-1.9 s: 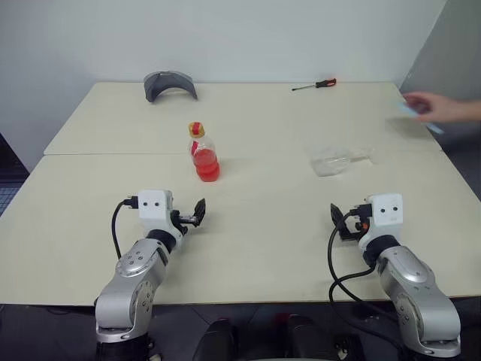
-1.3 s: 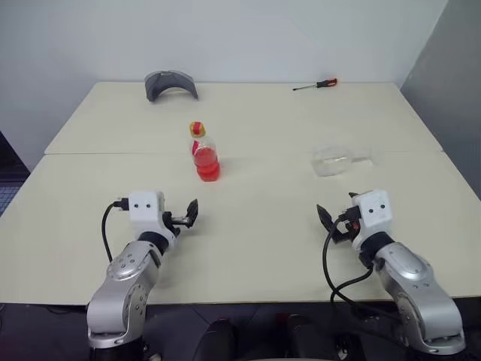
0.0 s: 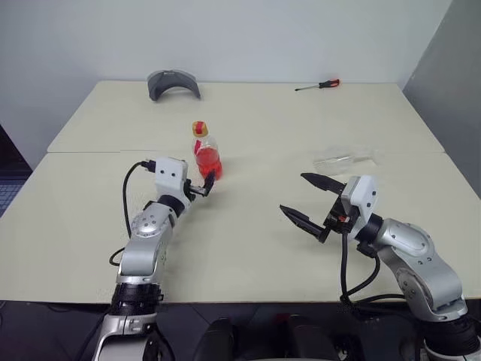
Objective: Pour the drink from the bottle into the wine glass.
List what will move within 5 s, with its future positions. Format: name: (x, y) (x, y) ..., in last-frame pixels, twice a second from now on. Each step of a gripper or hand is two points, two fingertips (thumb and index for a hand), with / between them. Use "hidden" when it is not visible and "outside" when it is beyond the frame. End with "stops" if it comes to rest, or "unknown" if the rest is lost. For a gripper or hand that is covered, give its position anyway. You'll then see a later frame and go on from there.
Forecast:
plastic bottle of red drink: (204, 155) (207, 155) (211, 155) (214, 156) (229, 148) (247, 152) (253, 150) (251, 153) (240, 167) (234, 184) (241, 159)
yellow and red bottle cap: (197, 129) (201, 130) (207, 130) (211, 130) (227, 121) (247, 123) (255, 120) (253, 122) (238, 133) (231, 145) (238, 125)
left gripper: (174, 165)/(213, 171) (184, 156)/(218, 161) (194, 153)/(223, 156) (203, 150)/(228, 152) (220, 142)/(244, 149) (242, 145)/(263, 156) (249, 144)/(269, 156) (248, 146)/(268, 158) (244, 160)/(258, 175) (244, 178)/(256, 194) (245, 153)/(261, 167)
right gripper: (280, 205)/(301, 174) (281, 200)/(304, 170) (284, 198)/(308, 168) (286, 196)/(310, 167) (261, 133)/(289, 112) (238, 118)/(266, 104) (236, 126)/(259, 112) (240, 117)/(250, 111) (226, 133)/(231, 120) (218, 151)/(219, 125) (232, 127)/(253, 105)

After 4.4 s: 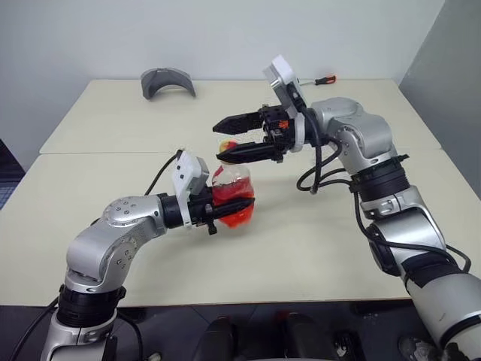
plastic bottle of red drink: (233, 189) (240, 164) (246, 158) (248, 159) (246, 162) (245, 162) (245, 161) (246, 161) (236, 173) (225, 189) (229, 173)
yellow and red bottle cap: (229, 149) (236, 129) (243, 124) (247, 125) (244, 126) (243, 127) (243, 127) (244, 128) (233, 136) (219, 147) (224, 133)
left gripper: (244, 183)/(255, 199) (245, 158)/(260, 172) (248, 152)/(265, 166) (250, 154)/(267, 167) (248, 156)/(265, 170) (247, 155)/(264, 169) (247, 154)/(264, 168) (247, 154)/(264, 168) (244, 166)/(258, 182) (239, 183)/(250, 200) (240, 167)/(253, 183)
right gripper: (216, 156)/(213, 129) (229, 132)/(246, 109) (224, 121)/(248, 102) (222, 115)/(240, 103) (225, 115)/(234, 108) (222, 117)/(232, 109) (220, 120)/(239, 106) (219, 126)/(239, 110) (208, 141)/(218, 122) (195, 156)/(192, 136) (209, 145)/(214, 119)

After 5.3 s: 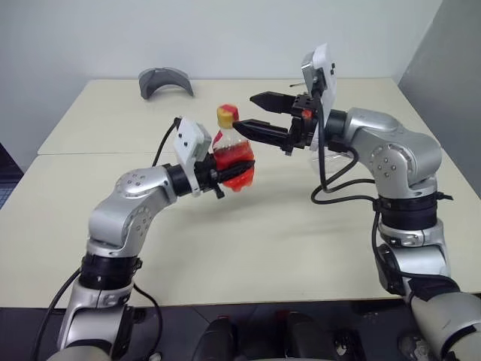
plastic bottle of red drink: (233, 152) (244, 138) (241, 138) (236, 138) (233, 138) (233, 139) (234, 139) (236, 143) (238, 151) stops
yellow and red bottle cap: (228, 115) (239, 100) (235, 101) (230, 100) (226, 100) (227, 100) (228, 101) (231, 106) (234, 115) (233, 118) (234, 120)
left gripper: (239, 147)/(255, 162) (247, 133)/(265, 146) (243, 133)/(262, 146) (239, 133)/(258, 146) (235, 133)/(255, 146) (235, 133)/(254, 146) (236, 134)/(256, 147) (239, 138)/(257, 151) (241, 145)/(258, 159) (239, 148)/(256, 162) (240, 150)/(256, 164)
right gripper: (232, 124)/(250, 99) (221, 99)/(249, 80) (222, 100)/(250, 80) (226, 104)/(252, 83) (227, 107)/(252, 85) (221, 106)/(246, 84) (214, 105)/(239, 81) (229, 108)/(254, 84) (257, 126)/(279, 102) (242, 134)/(263, 112) (217, 123)/(238, 104)

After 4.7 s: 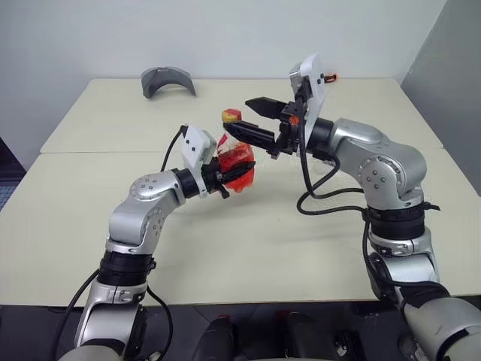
plastic bottle of red drink: (236, 153) (238, 156) (238, 160) (241, 172) (247, 187) (254, 182) (261, 169) (260, 165) (233, 160) (178, 152) (158, 153)
yellow and red bottle cap: (232, 118) (235, 121) (236, 124) (241, 135) (269, 138) (325, 161) (350, 199) (348, 200) (348, 200) hidden hidden
left gripper: (239, 148)/(256, 162) (240, 151)/(257, 165) (242, 155)/(258, 170) (247, 168)/(262, 183) (254, 183)/(266, 199) (261, 177)/(272, 193) (266, 165)/(280, 179) (264, 160)/(279, 174) (233, 155)/(250, 166) (169, 149)/(192, 152) (145, 150)/(171, 150)
right gripper: (222, 125)/(245, 102) (213, 122)/(234, 105) (220, 122)/(230, 110) (229, 133)/(233, 122) (257, 140)/(260, 127) (315, 161)/(324, 153) (343, 198)/(356, 195) (341, 197)/(369, 194) (315, 185)/(351, 175) (248, 174)/(273, 152) (221, 165)/(242, 138)

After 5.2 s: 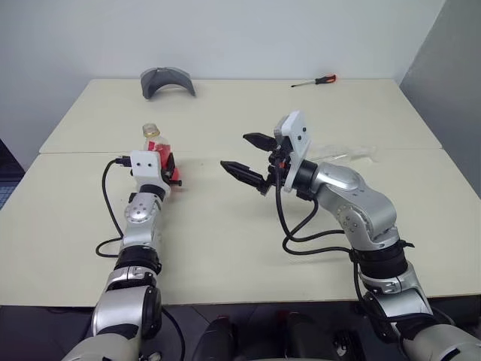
left gripper: (146, 152)/(172, 152) (146, 156)/(172, 156) (146, 157)/(172, 157) (144, 156)/(173, 156) (136, 162)/(180, 162) (137, 171)/(182, 171) (148, 188)/(188, 190) (191, 192)/(220, 202) (239, 179)/(259, 200) (268, 168)/(284, 194) (268, 168)/(285, 193)
right gripper: (220, 162)/(243, 135) (225, 159)/(248, 134) (225, 154)/(248, 129) (226, 153)/(250, 128) (229, 152)/(253, 127) (230, 151)/(254, 127) (240, 157)/(264, 134) (278, 167)/(303, 145) (335, 171)/(363, 147) (359, 165)/(380, 137) (355, 165)/(368, 138)

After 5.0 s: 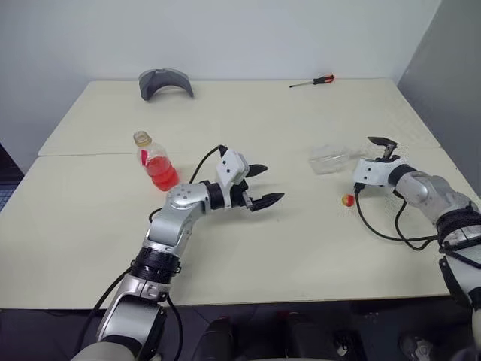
left gripper: (268, 168)/(285, 193) (259, 166)/(277, 191) (256, 165)/(274, 190) (255, 163)/(274, 186) (253, 161)/(273, 183) (252, 158)/(272, 181) (251, 156)/(270, 178) (250, 153)/(270, 176) (253, 152)/(273, 175) stops
right gripper: (355, 165)/(368, 138) (349, 169)/(357, 142) (350, 167)/(359, 140) (352, 162)/(357, 147) (354, 158)/(356, 153) (355, 158)/(356, 152) (355, 157)/(357, 152) (357, 157)/(359, 152) (363, 161)/(366, 153) (362, 169)/(367, 148) (362, 171)/(370, 143)
human hand: outside outside outside outside outside outside outside outside (377, 155)/(362, 139) (389, 165)/(380, 149) outside

